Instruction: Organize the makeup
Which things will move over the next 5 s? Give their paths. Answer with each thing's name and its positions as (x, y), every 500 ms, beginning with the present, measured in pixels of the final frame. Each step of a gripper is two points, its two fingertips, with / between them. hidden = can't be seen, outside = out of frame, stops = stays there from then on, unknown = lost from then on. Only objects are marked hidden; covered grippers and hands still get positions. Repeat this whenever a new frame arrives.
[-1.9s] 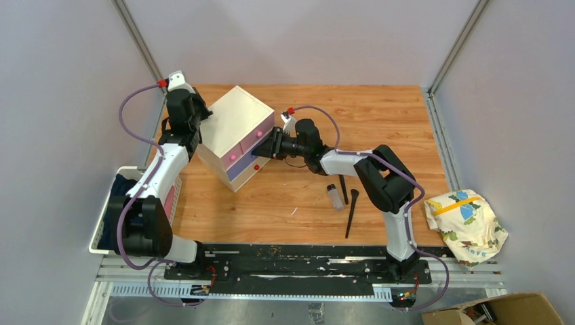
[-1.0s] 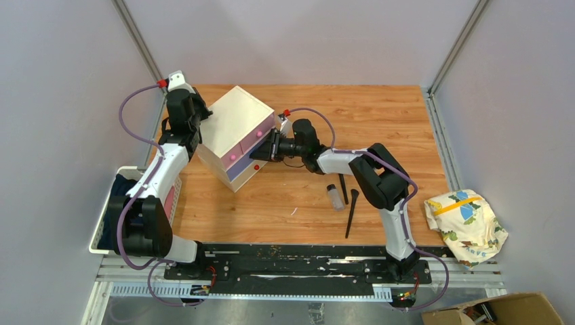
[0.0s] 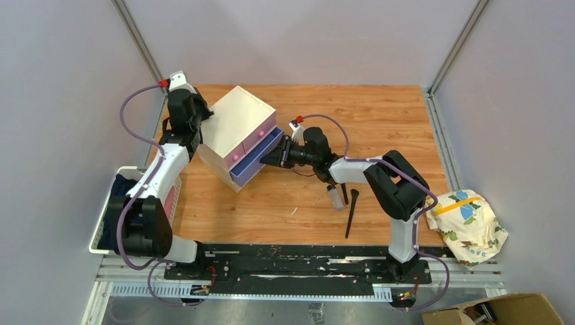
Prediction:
cream drawer organizer: (237, 138) (246, 144) stops
purple drawer: (256, 157) (268, 165) stops
large black makeup brush: (343, 181) (343, 181) (343, 181) (343, 181) (343, 181) (343, 181) (343, 181) (343, 181) (338, 176) (312, 155) (290, 148)
cream drawer with red knob: (252, 169) (262, 174) stops
robot's right gripper: (262, 161)/(264, 161) (274, 169)/(276, 170) (274, 173)/(277, 173) (281, 175)/(288, 174) (321, 159)/(330, 159) (341, 172)/(349, 171) (338, 173)/(344, 173) (337, 174)/(343, 174) (341, 173)/(341, 173) (313, 137)/(313, 137) (289, 146)/(289, 146)

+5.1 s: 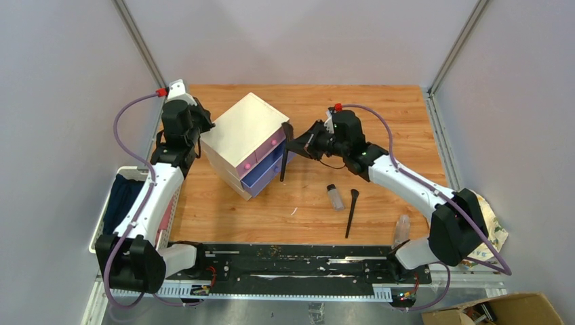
large black makeup brush: (286, 150) (279, 154) (272, 160) (264, 166) (257, 172) stops
slim black makeup brush: (351, 213) (351, 213) (351, 213) (351, 213) (351, 213) (351, 213) (350, 213) (351, 213) (345, 194) (306, 164) (273, 150)
robot's right gripper: (287, 146)/(287, 146) (281, 151)/(281, 151) (264, 150)/(265, 152) (274, 146)/(276, 147) (335, 168)/(340, 168) (355, 199)/(359, 200) (350, 207)/(354, 208) (352, 208)/(352, 208) (352, 186)/(352, 186) (309, 159)/(309, 159) (276, 145)/(276, 145)

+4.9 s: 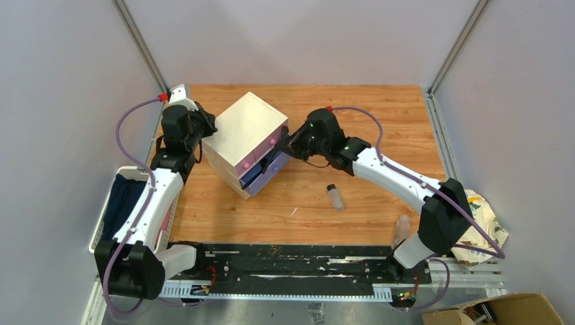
slim black makeup brush: (274, 150) (266, 150) (262, 151) (295, 190) (308, 202) (308, 202) (308, 202) (308, 202) (297, 188) (285, 173) (274, 160)
robot's right gripper: (278, 146)/(278, 146) (270, 143)/(270, 143) (265, 146)/(265, 146) (265, 153)/(270, 158) (276, 155)/(281, 158) (314, 201)/(319, 200) (316, 216)/(320, 215) (309, 221)/(313, 219) (311, 222)/(311, 222) (297, 206)/(297, 206) (272, 185)/(272, 185)

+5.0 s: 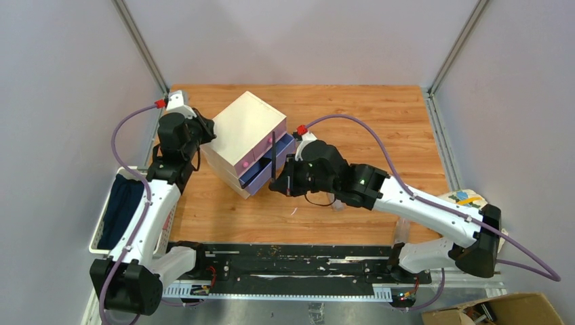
large black makeup brush: (256, 171) (256, 171) (256, 171) (256, 171) (256, 171) hidden hidden hidden hidden hidden (268, 155)
robot's left gripper: (212, 120)/(212, 120) (211, 119)/(212, 119) (211, 119)/(211, 119) (210, 119)/(210, 119) (210, 120)/(210, 120) (209, 120)/(209, 120) (208, 119)/(208, 119) (207, 118)/(208, 118) (207, 119)/(207, 118) (207, 118)/(207, 118) (204, 103)/(204, 103)
robot's right gripper: (273, 185)/(273, 185) (260, 170)/(260, 170) (259, 160)/(259, 160) (255, 159)/(258, 163) (250, 163)/(251, 164) (244, 192)/(244, 192) (252, 196)/(252, 196) (240, 195)/(240, 195) (241, 181)/(241, 181) (252, 171)/(252, 171) (292, 154)/(292, 154)

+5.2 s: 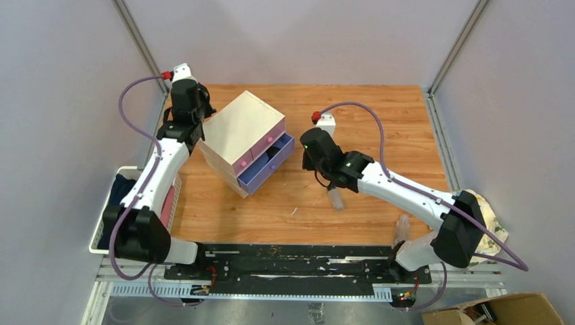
robot's left gripper: (204, 101)/(204, 101) (205, 109)/(205, 109) (206, 107)/(206, 107) (207, 108)/(207, 108) (194, 96)/(194, 96) (212, 104)/(212, 104) (217, 105)/(217, 105) (233, 109)/(233, 109) stops
robot's right gripper: (306, 155)/(306, 155) (288, 155)/(288, 155) (269, 162)/(269, 162) (265, 167)/(265, 167) (275, 163)/(278, 164) (270, 182)/(273, 184) (263, 173)/(266, 175) (265, 174)/(269, 176) (266, 170)/(269, 173) (265, 171)/(268, 173) (262, 172)/(264, 173)

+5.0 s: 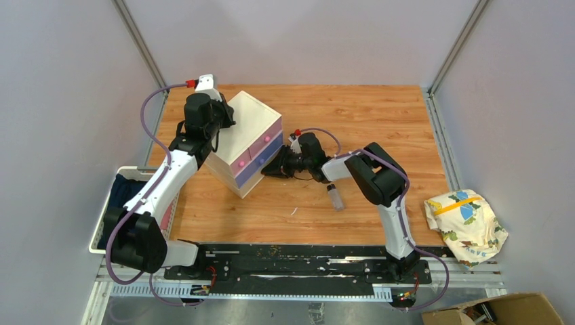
robot's right gripper: (262, 172)/(264, 173) (263, 172)/(265, 173) (268, 173)/(269, 174) (263, 170)/(266, 172) (264, 173)/(267, 176) (260, 172)/(263, 174) (259, 172)/(261, 174) (263, 174)/(265, 176) (273, 181)/(273, 181) (272, 171)/(272, 171) (271, 160)/(271, 160)

